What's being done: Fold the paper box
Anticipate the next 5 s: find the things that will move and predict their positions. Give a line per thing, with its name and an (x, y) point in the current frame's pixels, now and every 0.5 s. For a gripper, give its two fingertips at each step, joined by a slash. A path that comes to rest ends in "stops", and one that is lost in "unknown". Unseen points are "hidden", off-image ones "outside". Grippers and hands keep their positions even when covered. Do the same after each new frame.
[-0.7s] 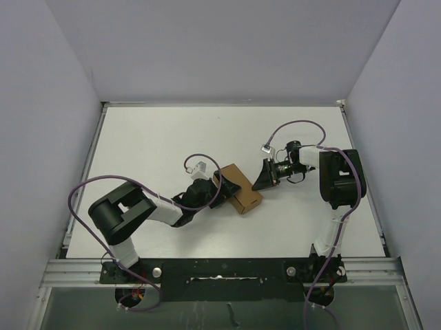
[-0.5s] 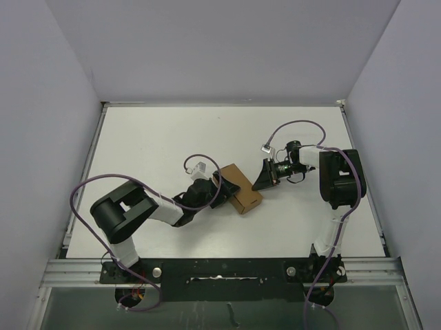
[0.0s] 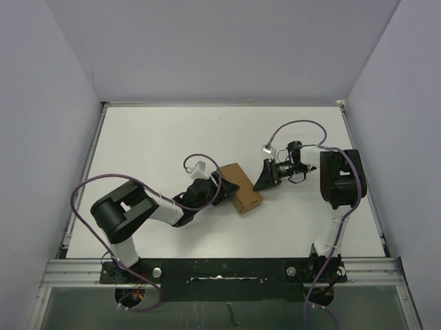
brown cardboard box: (239, 188) (216, 176) (196, 169) (192, 179) (198, 186) (209, 191) stops
robot's left gripper: (230, 192)/(238, 186) (218, 187)/(227, 183) (185, 161)/(197, 162) (191, 172)/(201, 179) (194, 171)/(211, 187) (204, 175)/(224, 187) (183, 180)/(200, 179) (164, 176)/(179, 171) (144, 135)/(164, 133) (135, 130)/(157, 129) (137, 135)/(158, 133)
robot's right gripper: (254, 189)/(256, 189) (265, 180)/(268, 179) (266, 179)/(268, 177) (267, 179)/(269, 177) (267, 179)/(270, 178) (267, 179)/(270, 178) (266, 177)/(268, 174) (272, 173)/(278, 156) (294, 132)/(317, 114) (305, 116)/(332, 105) (308, 120)/(335, 109)

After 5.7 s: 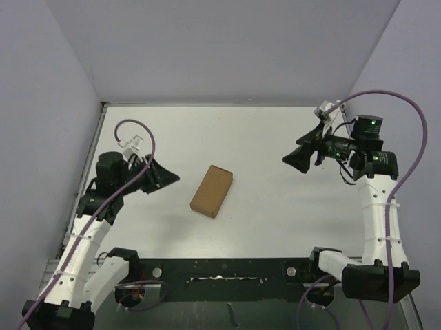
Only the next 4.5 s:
brown cardboard box: (212, 191) (212, 191) (212, 190) (212, 190) (212, 190) (216, 191) (226, 183) stops
robot's left gripper: (173, 178)/(178, 176) (186, 226)/(189, 224) (190, 209)/(192, 208) (176, 197)/(178, 195) (181, 211)/(183, 209) (189, 203)/(192, 202) (199, 177)/(202, 176) (185, 175)/(191, 173) (147, 120)/(169, 122) (146, 124)/(168, 127)
robot's right gripper: (282, 158)/(296, 141) (244, 174)/(245, 172) (236, 168)/(237, 167) (242, 181)/(243, 180) (240, 160)/(241, 159) (238, 179)/(238, 178) (253, 186)/(254, 185) (264, 171)/(267, 166) (282, 122)/(304, 102) (293, 115)/(317, 100)

